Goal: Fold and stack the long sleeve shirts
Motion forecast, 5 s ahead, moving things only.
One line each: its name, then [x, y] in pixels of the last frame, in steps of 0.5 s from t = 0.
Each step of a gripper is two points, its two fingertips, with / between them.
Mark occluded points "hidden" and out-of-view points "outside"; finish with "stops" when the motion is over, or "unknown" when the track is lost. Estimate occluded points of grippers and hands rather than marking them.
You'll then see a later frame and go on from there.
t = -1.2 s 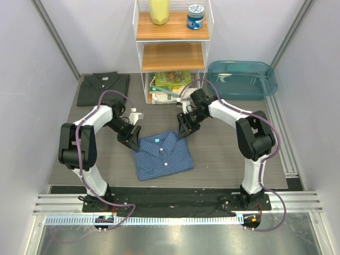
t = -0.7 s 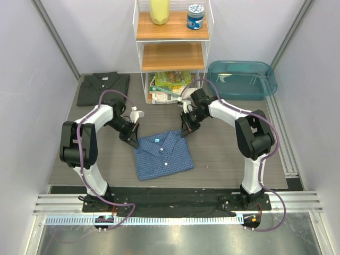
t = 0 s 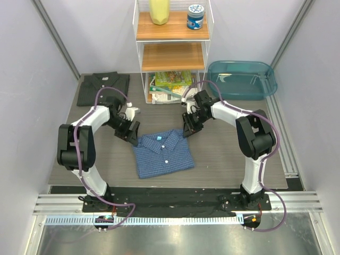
folded blue checked shirt: [163, 154] [163, 154] [163, 154] [155, 152] [121, 129] [99, 107] [98, 94] [98, 93] [99, 90] [101, 87] [102, 86]
robot's left gripper: [129, 141]/[138, 145] [152, 123]/[157, 130] [158, 136]/[160, 139] [149, 142]/[149, 142] [106, 118]/[106, 118] [92, 92]/[92, 93] [92, 79]/[92, 79] [92, 77]/[93, 78] [92, 74]/[92, 75] [92, 71]/[93, 71] [95, 73]/[95, 74]
robot's right gripper: [184, 137]/[187, 136] [190, 126]/[201, 125] [197, 128]/[209, 128] [199, 128]/[211, 127] [199, 129]/[211, 128] [199, 129]/[211, 129] [199, 131]/[211, 130] [199, 131]/[211, 131] [199, 132]/[211, 132] stops

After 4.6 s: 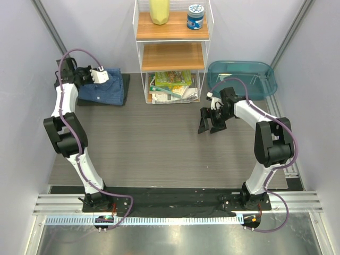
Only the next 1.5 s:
robot's left gripper: [93, 72]/[93, 72] [96, 74]/[96, 74] [92, 63]/[101, 76] [83, 52]/[100, 64]

